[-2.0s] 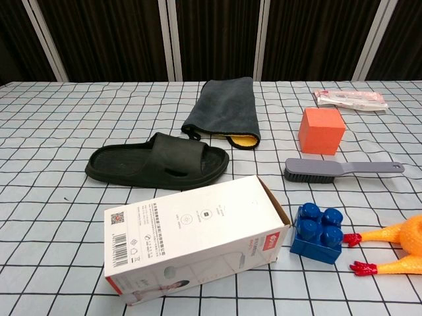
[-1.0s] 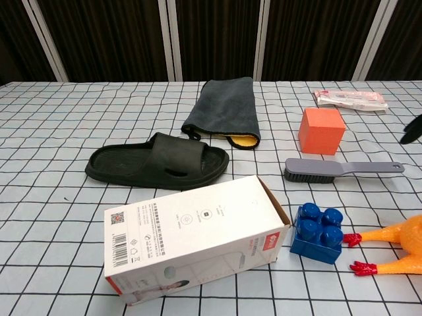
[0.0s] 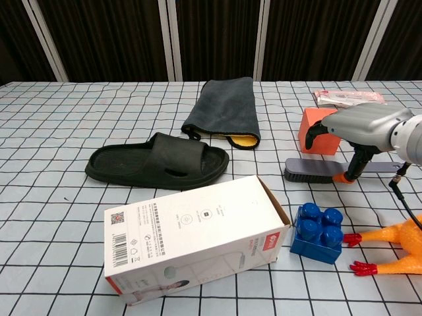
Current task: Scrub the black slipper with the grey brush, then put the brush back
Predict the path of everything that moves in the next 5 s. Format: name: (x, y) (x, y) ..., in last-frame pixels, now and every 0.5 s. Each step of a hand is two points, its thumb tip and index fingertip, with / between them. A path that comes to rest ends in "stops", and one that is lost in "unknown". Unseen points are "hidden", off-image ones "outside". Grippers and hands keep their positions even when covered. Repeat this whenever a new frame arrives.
grey brush: (340, 170) (340, 170) (342, 172) (341, 172) (339, 173) (336, 176) (333, 176) (330, 166) (320, 156) (275, 148) (231, 141)
left robot hand: outside outside outside outside outside outside outside outside (0, 194)/(40, 130) (57, 191)/(97, 142) (91, 202)/(128, 160)
right robot hand: (332, 178)/(308, 148) (332, 182)/(311, 155) (331, 183)/(317, 163) (330, 182)/(318, 165) (328, 185)/(317, 167) (323, 187)/(314, 169) (317, 187)/(309, 168) (309, 181)/(301, 160) (294, 171)/(285, 148) (249, 164)/(241, 140) (206, 156)/(200, 132)

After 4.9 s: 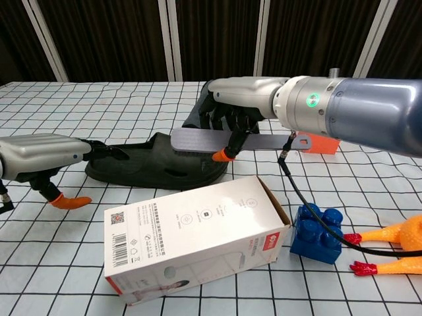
grey brush: (237, 142) (206, 140) (204, 149) (216, 147) (216, 148) (202, 154) (211, 159) (232, 155) (257, 135) (342, 124) (386, 145)
left robot hand: (91, 200)/(129, 158) (91, 207)/(127, 168) (91, 206)/(126, 167) (89, 207)/(124, 168) (89, 207)/(123, 169) (91, 208)/(125, 169) (91, 208)/(125, 169) (90, 209)/(124, 169) (90, 207)/(124, 167) (69, 190)/(105, 118) (1, 214)/(34, 131)
right robot hand: (212, 157)/(206, 132) (182, 155)/(176, 130) (179, 164)/(175, 141) (190, 161)/(183, 139) (191, 162)/(183, 139) (177, 169)/(172, 145) (186, 173)/(180, 150) (206, 168)/(201, 144) (230, 146)/(225, 122) (316, 135)/(310, 109) (361, 155)/(354, 129)

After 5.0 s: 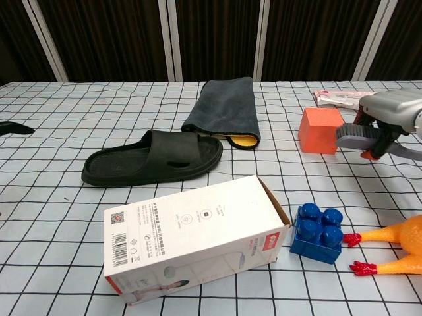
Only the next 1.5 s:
grey brush: (386, 145) (386, 172) (385, 164) (385, 164)
right robot hand: (361, 155)/(354, 129) (371, 180)/(359, 153) (378, 178)/(347, 132) outside

